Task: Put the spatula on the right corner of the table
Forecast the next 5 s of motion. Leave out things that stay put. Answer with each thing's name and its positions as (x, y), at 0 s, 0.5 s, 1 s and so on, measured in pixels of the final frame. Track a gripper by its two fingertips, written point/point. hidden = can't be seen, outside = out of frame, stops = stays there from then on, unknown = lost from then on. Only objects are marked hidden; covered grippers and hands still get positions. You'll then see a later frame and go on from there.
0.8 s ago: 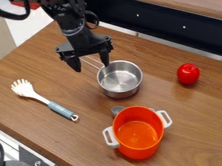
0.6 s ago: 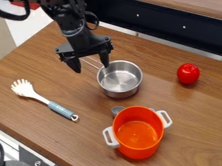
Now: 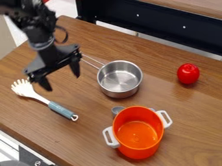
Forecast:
white spatula with teal handle: (43, 100) (43, 100) (44, 99) (44, 99) (51, 89) (59, 76) (82, 71) (124, 76) (167, 82) (185, 103) (187, 116)
black robot gripper: (50, 91)/(78, 77) (55, 112)/(75, 93) (55, 113)/(70, 99) (55, 115)/(65, 106) (61, 105)/(70, 97) (68, 92)/(77, 85) (89, 88)/(99, 81) (133, 95)/(143, 89) (176, 103)/(187, 96) (193, 126)/(205, 120) (194, 136)/(208, 131)

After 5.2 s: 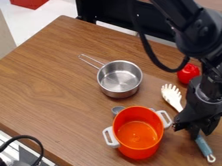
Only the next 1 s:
black robot gripper: (193, 139)/(207, 134) (178, 130)/(207, 120) (162, 104)/(193, 91)

